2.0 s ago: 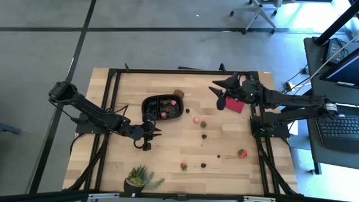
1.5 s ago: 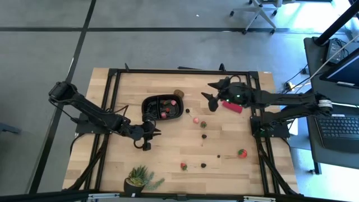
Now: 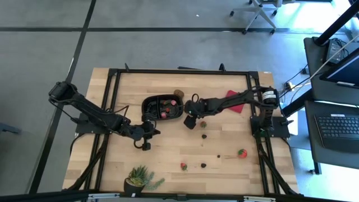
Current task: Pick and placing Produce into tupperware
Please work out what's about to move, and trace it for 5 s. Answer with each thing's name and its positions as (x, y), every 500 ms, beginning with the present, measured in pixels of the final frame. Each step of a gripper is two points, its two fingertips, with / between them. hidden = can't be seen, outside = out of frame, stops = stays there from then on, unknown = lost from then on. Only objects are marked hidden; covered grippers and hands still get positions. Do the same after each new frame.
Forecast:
robot's left gripper: (160, 132)/(160, 133) (160, 132)/(160, 133) (160, 131)/(161, 134) (161, 130)/(162, 134) (162, 125)/(163, 135) (165, 124)/(167, 134) (166, 121)/(168, 131) (168, 124)/(168, 133) (168, 124)/(168, 133) stops
robot's right gripper: (187, 118)/(193, 111) (189, 116)/(191, 113) (192, 114)/(192, 114) (181, 117)/(181, 117) (172, 127)/(172, 127) (168, 127)/(168, 127) stops

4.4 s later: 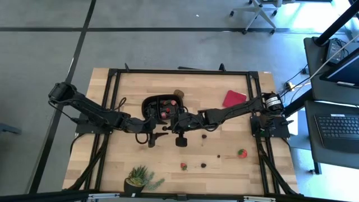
robot's left gripper: (168, 124)/(168, 133) (168, 127)/(168, 131) (168, 127)/(168, 131) (168, 127)/(168, 131) (159, 118)/(159, 122) (148, 107)/(150, 111) stops
robot's right gripper: (167, 129)/(167, 129) (168, 129)/(168, 129) (168, 129)/(168, 129) (169, 131)/(169, 128) (180, 127)/(182, 119) (179, 125)/(181, 117) (187, 126)/(189, 118) (197, 122)/(198, 113) (197, 123)/(198, 113) stops

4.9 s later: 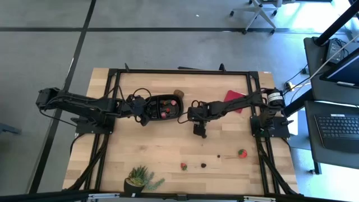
robot's right gripper: (195, 125)/(197, 115) (196, 124)/(197, 117) (192, 122)/(192, 120) (172, 109)/(173, 107) (172, 110)/(173, 107) (179, 114)/(182, 106) (204, 124)/(206, 115) (211, 129)/(211, 120) (210, 132)/(211, 121) (207, 132)/(209, 120) (202, 130)/(204, 119)

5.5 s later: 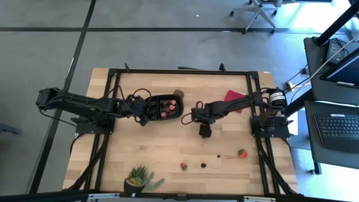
robot's right gripper: (203, 127)/(204, 119) (203, 127)/(204, 122) (198, 125)/(199, 120) (171, 110)/(172, 104) (170, 106)/(172, 101) (171, 107)/(173, 101) (180, 119)/(181, 110) (202, 139)/(202, 129) (204, 141)/(204, 132) (208, 139)/(209, 131) (207, 140)/(207, 135)

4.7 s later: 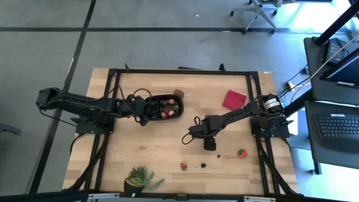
robot's left gripper: (146, 106)/(150, 111) (146, 106)/(150, 111) (146, 106)/(150, 111) (146, 107)/(150, 112) (147, 106)/(150, 111) (147, 106)/(150, 112) (147, 107)/(150, 112) (143, 108)/(145, 114) (135, 110)/(135, 117) stops
robot's right gripper: (208, 139)/(208, 132) (207, 140)/(207, 136) (194, 137)/(194, 134) (160, 118)/(160, 114) (151, 115)/(152, 112) (150, 113)/(151, 109) (153, 112)/(154, 107) (168, 109)/(169, 104) (196, 122)/(197, 116) (223, 139)/(226, 135) (235, 145)/(238, 142)

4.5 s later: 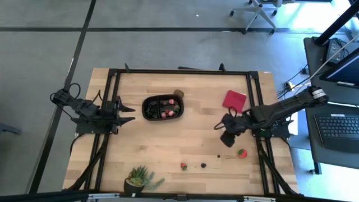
large red strawberry: (242, 153) (242, 153) (242, 153) (242, 153) (242, 153) (242, 153) (242, 153) (242, 154) (239, 154) hidden (172, 105)
robot's right gripper: (223, 139)/(226, 135) (235, 145)/(238, 142) (235, 146)/(237, 142) (234, 143)/(239, 138) (233, 149)/(240, 139) (237, 156)/(247, 148) (238, 160)/(246, 150) (240, 160)/(245, 152) (235, 157)/(239, 152) (190, 135)/(192, 129) (168, 108)/(170, 102)

